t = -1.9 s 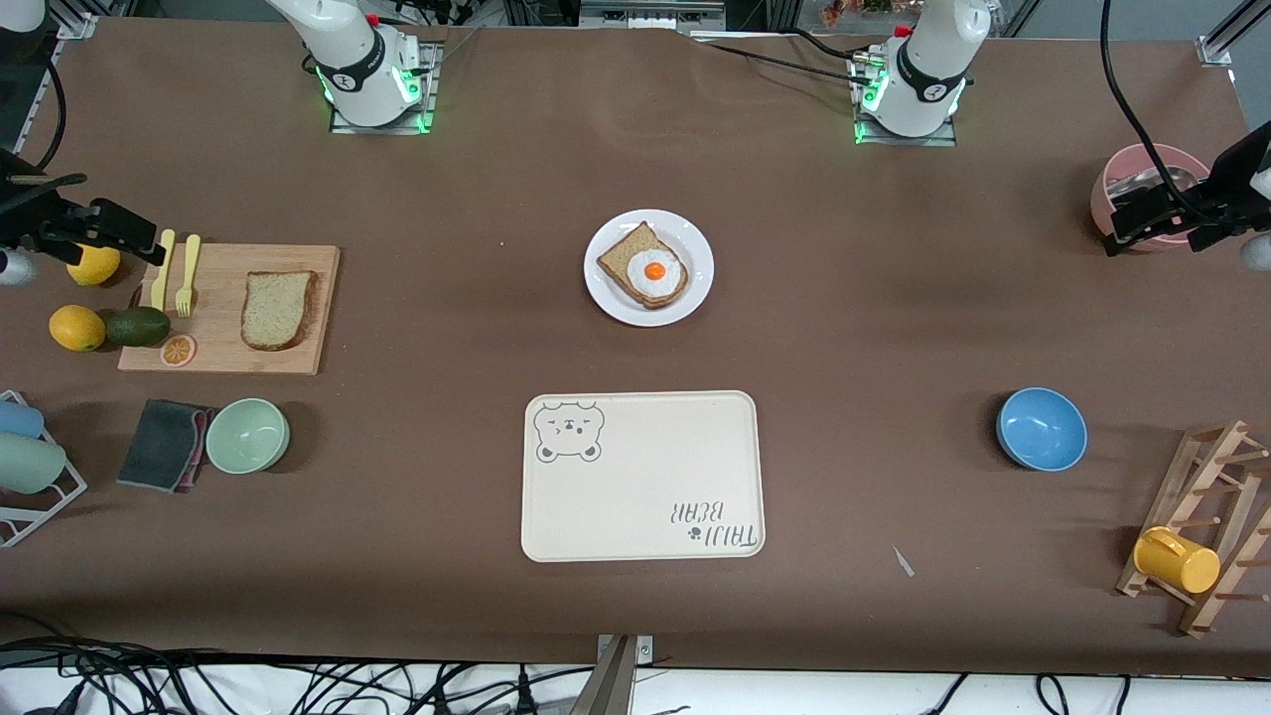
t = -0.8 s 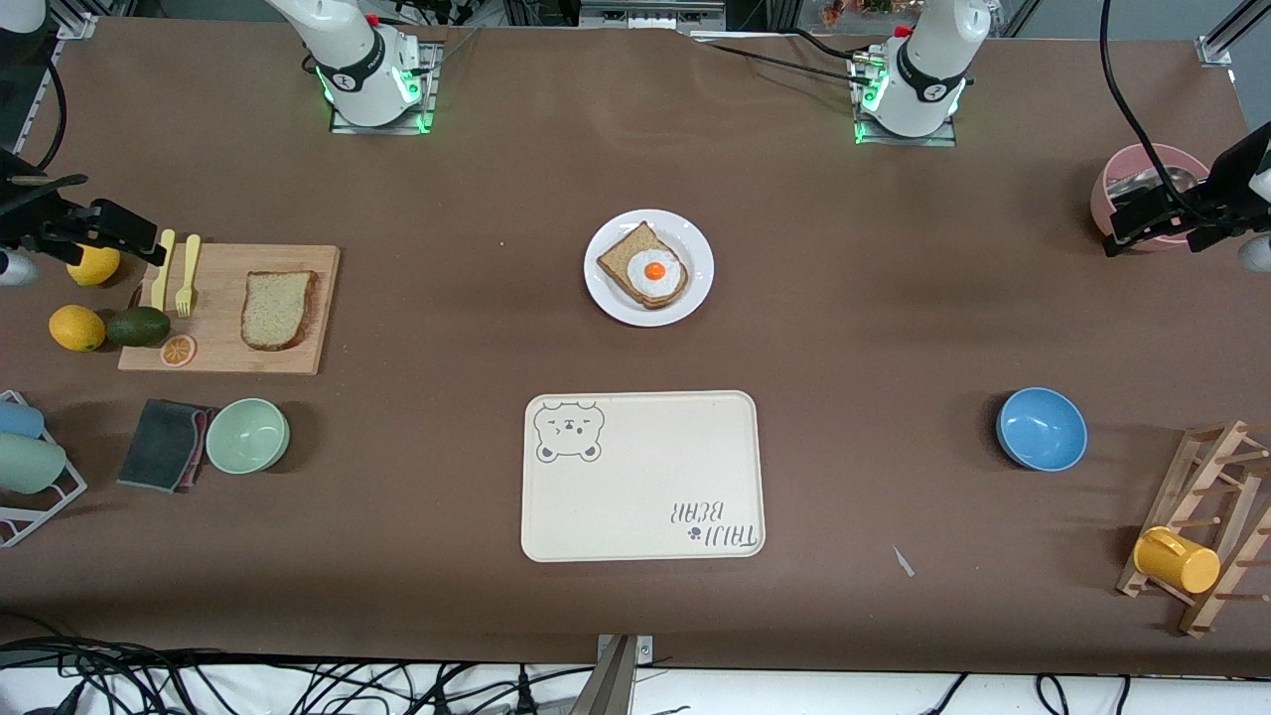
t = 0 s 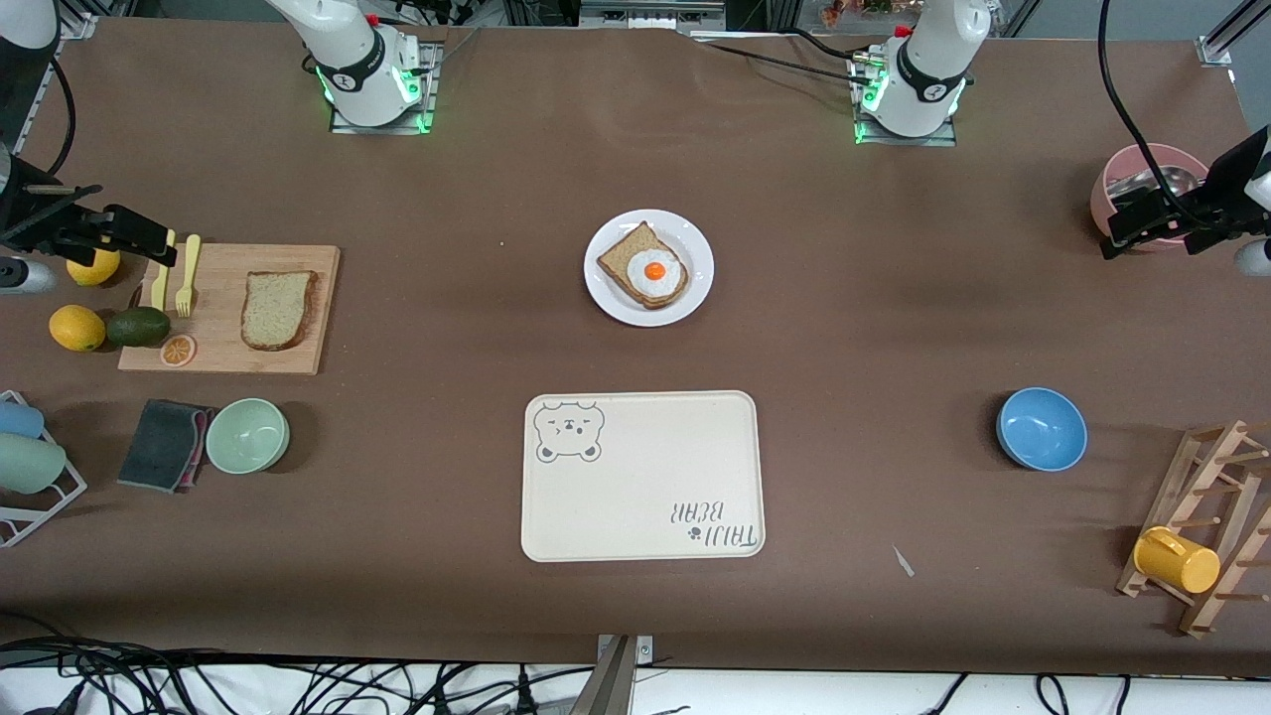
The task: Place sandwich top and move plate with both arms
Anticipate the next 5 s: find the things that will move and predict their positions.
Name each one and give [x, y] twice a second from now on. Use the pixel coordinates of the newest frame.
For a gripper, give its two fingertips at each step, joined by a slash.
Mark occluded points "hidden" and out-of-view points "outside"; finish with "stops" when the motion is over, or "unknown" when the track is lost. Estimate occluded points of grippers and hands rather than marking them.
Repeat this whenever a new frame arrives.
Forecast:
robot's right gripper: [96, 258]/[170, 259] [129, 259]/[198, 260] [171, 292]/[240, 293] [228, 320]/[282, 325] [266, 316]/[302, 319] [283, 312]/[315, 315] [287, 315]/[316, 317] [290, 316]/[304, 318] [295, 317]/[299, 318] [271, 324]/[275, 324] [324, 324]/[328, 325]

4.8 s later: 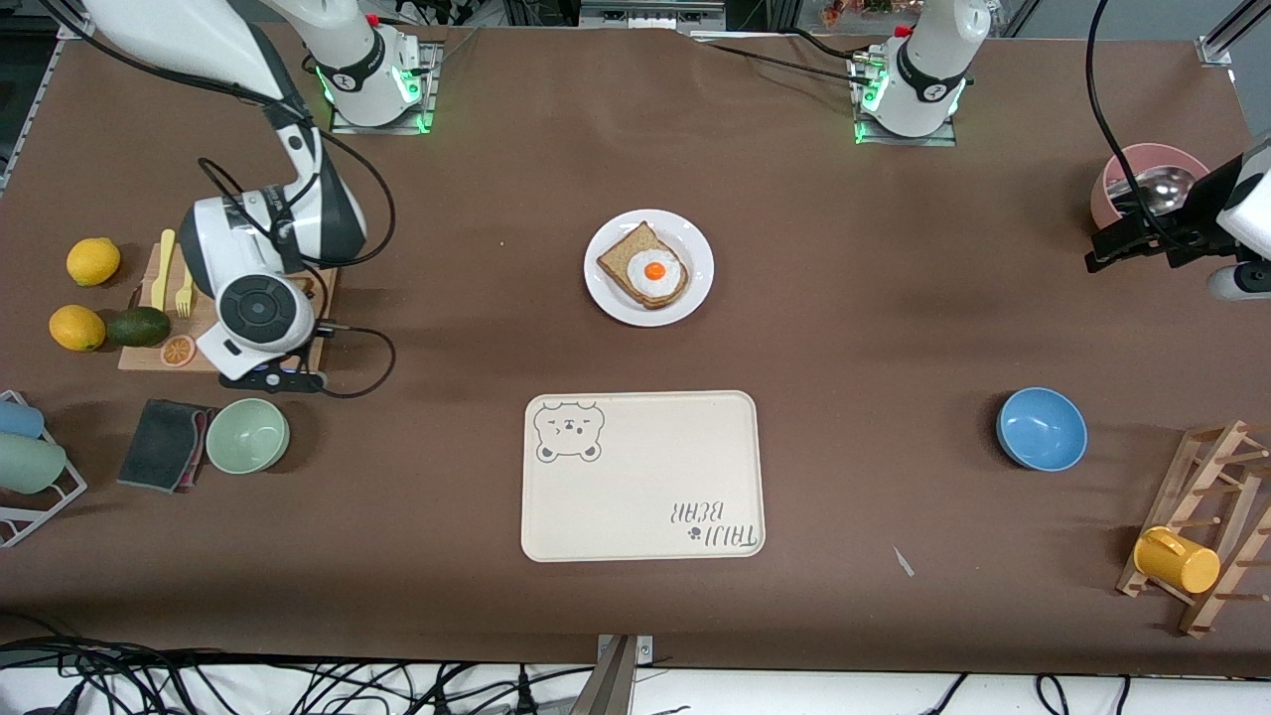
robot's left gripper: [1090, 264]/[1166, 260] [1090, 264]/[1166, 260] [1089, 264]/[1165, 260] [1089, 264]/[1165, 260] [1089, 264]/[1165, 260] [1075, 277]/[1149, 272] [1031, 299]/[1099, 297] [959, 311]/[1019, 312] [868, 325]/[918, 326] [816, 324]/[860, 323] [797, 306]/[835, 310]
robot's right gripper: [288, 327]/[292, 328] [430, 310]/[434, 310] [574, 276]/[578, 276] [667, 266]/[670, 265] [665, 261]/[681, 260] [649, 268]/[702, 265] [555, 297]/[615, 291] [374, 320]/[439, 304] [223, 319]/[288, 311] [182, 292]/[252, 280] [153, 288]/[222, 275]

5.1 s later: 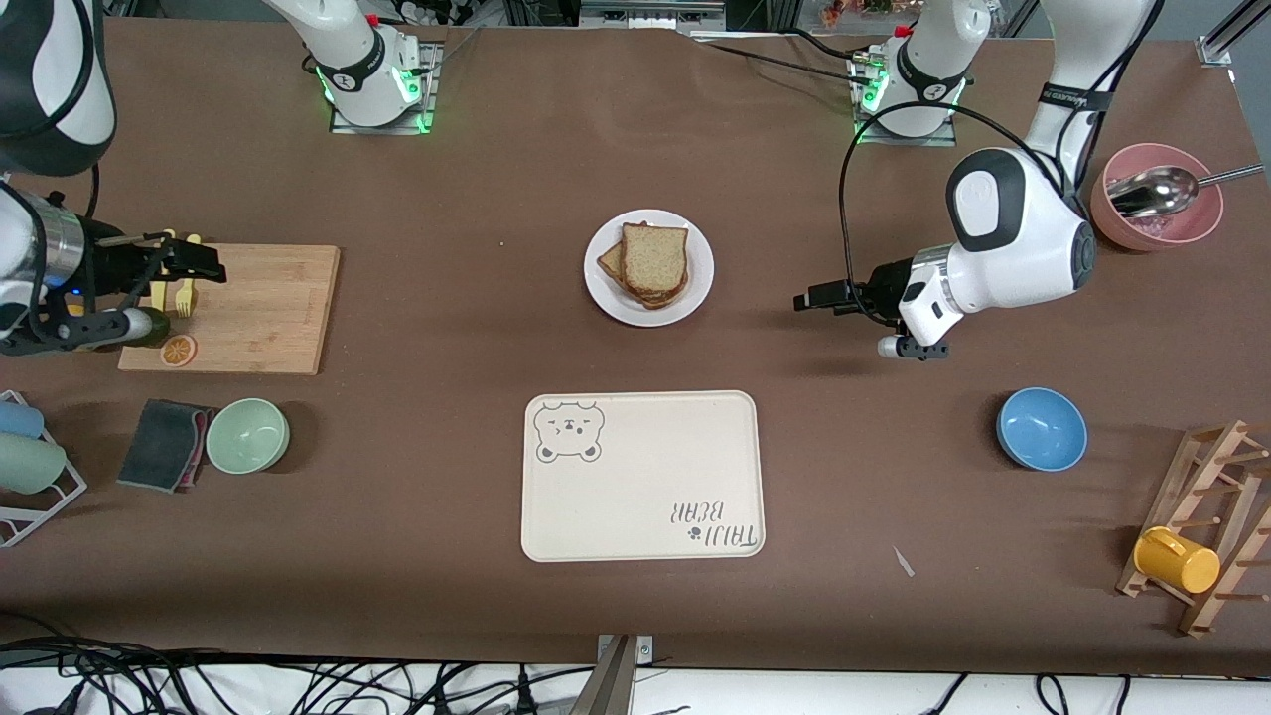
plain bread slice: [653, 260] [653, 260] [653, 260] [653, 260] [653, 260] [653, 260] [653, 260] [650, 260] [644, 262] [643, 272] [645, 298]
white round plate: [649, 266] [649, 266] [649, 266] [649, 266] [649, 266] [649, 266] [649, 266] [644, 266] [640, 268] [639, 278] [641, 304]
bread slice with fried egg: [643, 266] [643, 266] [643, 266] [643, 266] [643, 266] [643, 266] [643, 266] [640, 266] [636, 268] [634, 276] [635, 302]
robot's left gripper: [795, 304]/[831, 309] [776, 292]/[803, 302] [727, 287]/[754, 298] [708, 281]/[732, 294] [696, 275]/[715, 286] [697, 278]/[709, 284] [694, 276]/[703, 280] [695, 276]/[698, 278] [693, 275]/[694, 276] [692, 278]/[694, 279] [695, 301]/[696, 302]
robot's right gripper: [150, 287]/[219, 275] [107, 253]/[180, 245] [93, 244]/[173, 240] [105, 246]/[183, 243] [105, 237]/[182, 236] [104, 233]/[180, 234] [104, 232]/[181, 234] [103, 221]/[180, 222] stops

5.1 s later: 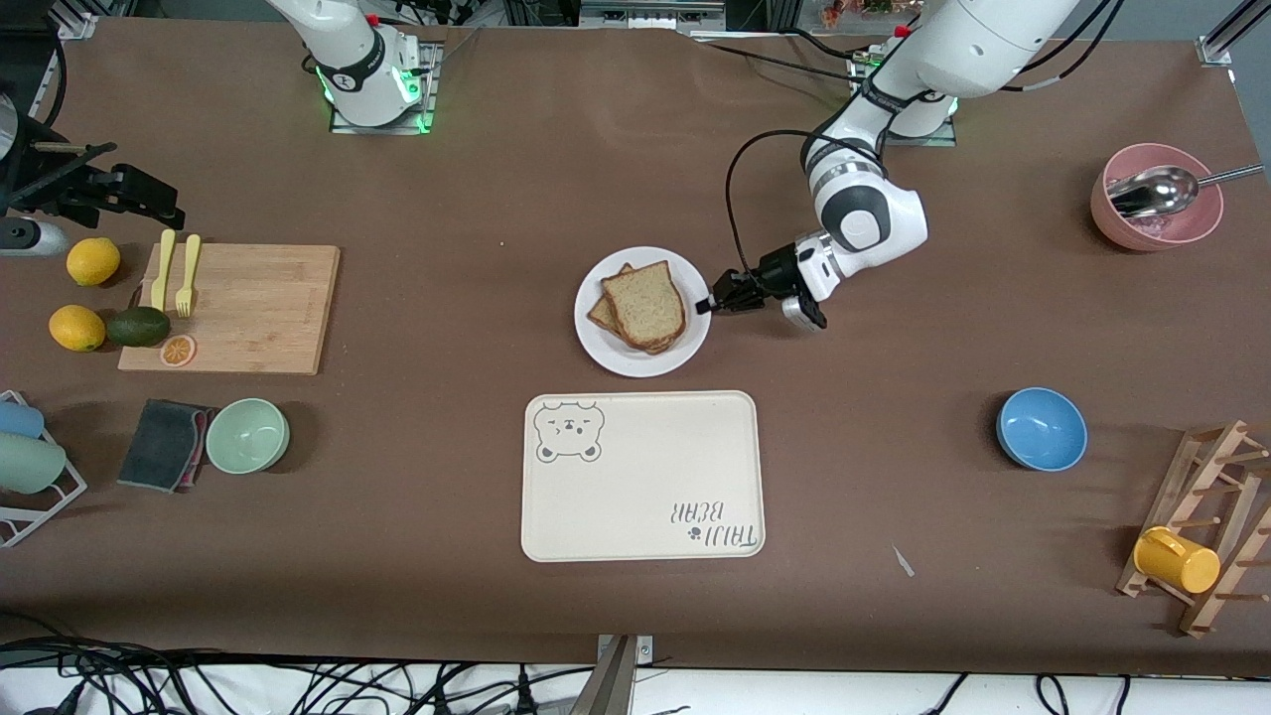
plain bread slice: [645, 306] [649, 354] [651, 401] [653, 448] [655, 466] stops
white round plate: [641, 312] [645, 364] [647, 410] [649, 456] [651, 474] stops
bread slice with fried egg: [635, 310] [637, 360] [640, 406] [642, 452] [645, 470] stops
robot's left gripper: [697, 310]/[698, 311] [705, 357]/[706, 358] [709, 419]/[710, 419] [708, 453]/[709, 454] [705, 458]/[706, 458] [709, 464]/[716, 464] [724, 473]/[733, 474] [743, 461]/[757, 462] [793, 453]/[814, 452] [840, 426]/[874, 427] [931, 386]/[985, 388]

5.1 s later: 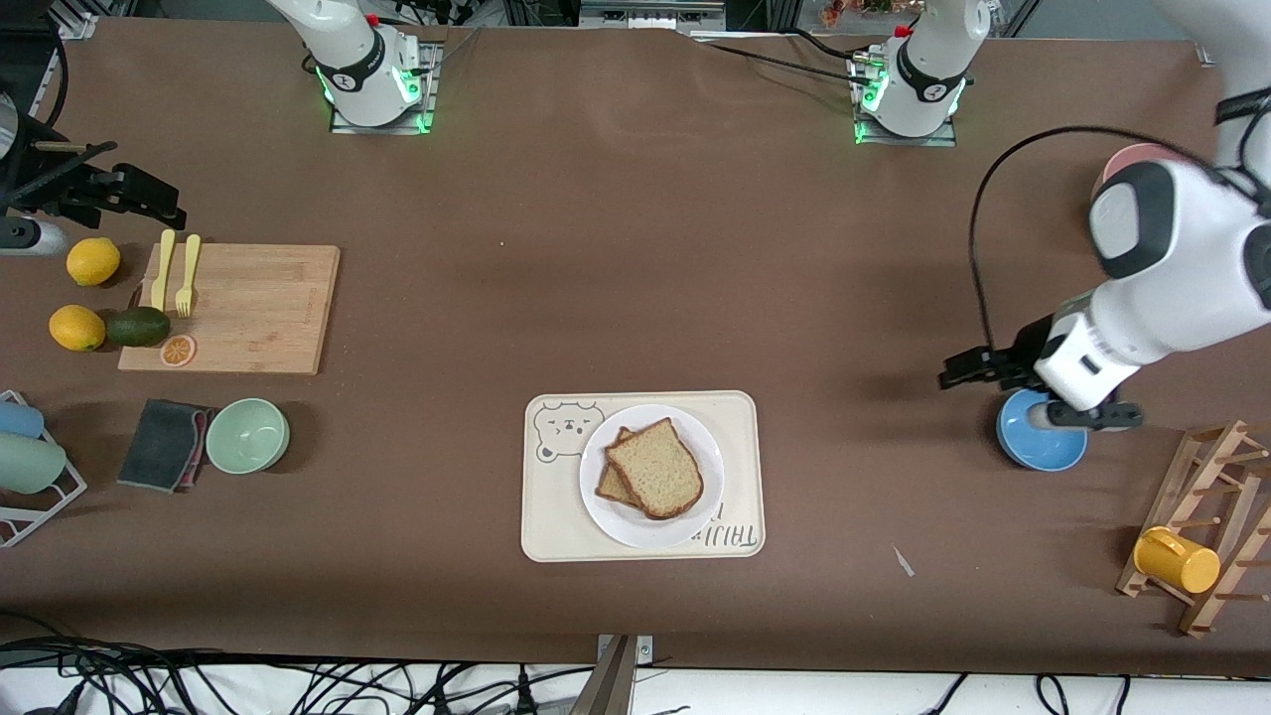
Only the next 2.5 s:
robot's left gripper: [946, 380]/[1002, 382] [1031, 334]/[1095, 332] [1046, 324]/[1113, 321] [1058, 313]/[1128, 310] [1070, 269]/[1143, 267] [1086, 257]/[1162, 252]

